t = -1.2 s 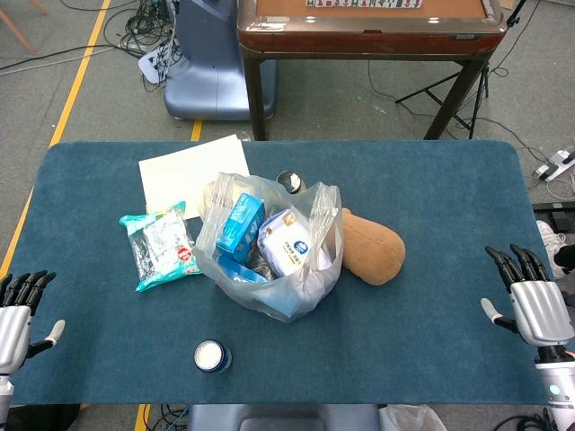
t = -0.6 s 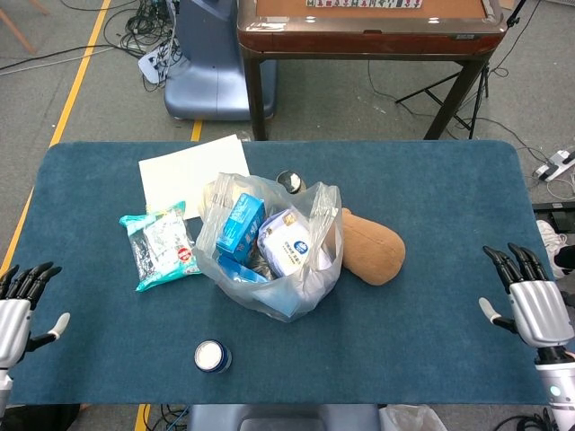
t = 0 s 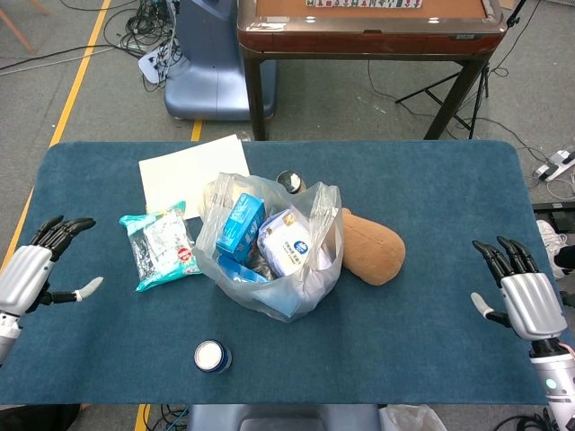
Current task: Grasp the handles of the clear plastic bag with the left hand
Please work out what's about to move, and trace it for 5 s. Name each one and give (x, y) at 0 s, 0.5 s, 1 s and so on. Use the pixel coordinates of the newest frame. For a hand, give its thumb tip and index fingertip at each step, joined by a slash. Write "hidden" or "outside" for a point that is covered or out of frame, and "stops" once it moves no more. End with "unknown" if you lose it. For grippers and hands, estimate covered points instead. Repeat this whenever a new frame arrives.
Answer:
clear plastic bag with groceries: (270, 246) (270, 246) (270, 246) (270, 246) (272, 248) (277, 250) (280, 251) (283, 252) (289, 253) (294, 256) (295, 260)
left robot hand: (102, 278)/(95, 222) (124, 251)/(153, 209) (168, 262)/(195, 220) (199, 270)/(229, 226) (227, 274)/(261, 234) (260, 280)/(289, 244) (291, 277)/(316, 249) (308, 262)/(338, 249) (316, 246)/(354, 250) (322, 255)/(361, 258) (328, 272)/(363, 265)
right robot hand: (473, 295)/(473, 242) (473, 295)/(473, 242) (477, 298)/(478, 245) (481, 301)/(482, 248) (485, 303)/(488, 250) (490, 305)/(493, 252) (493, 306)/(498, 253) stops

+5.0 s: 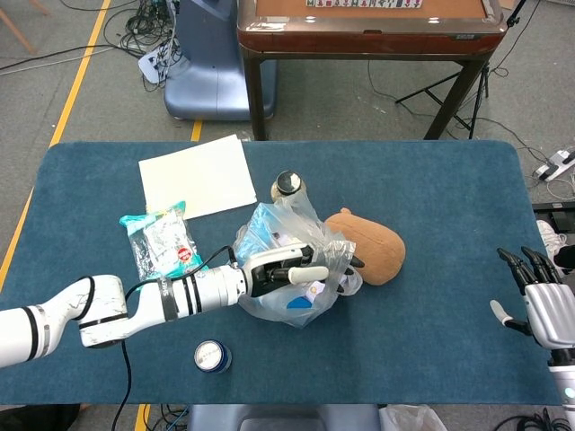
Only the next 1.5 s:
left robot hand: (328, 272)/(363, 265) (344, 281)/(377, 268) (344, 287)/(365, 265) (336, 266)/(349, 265)

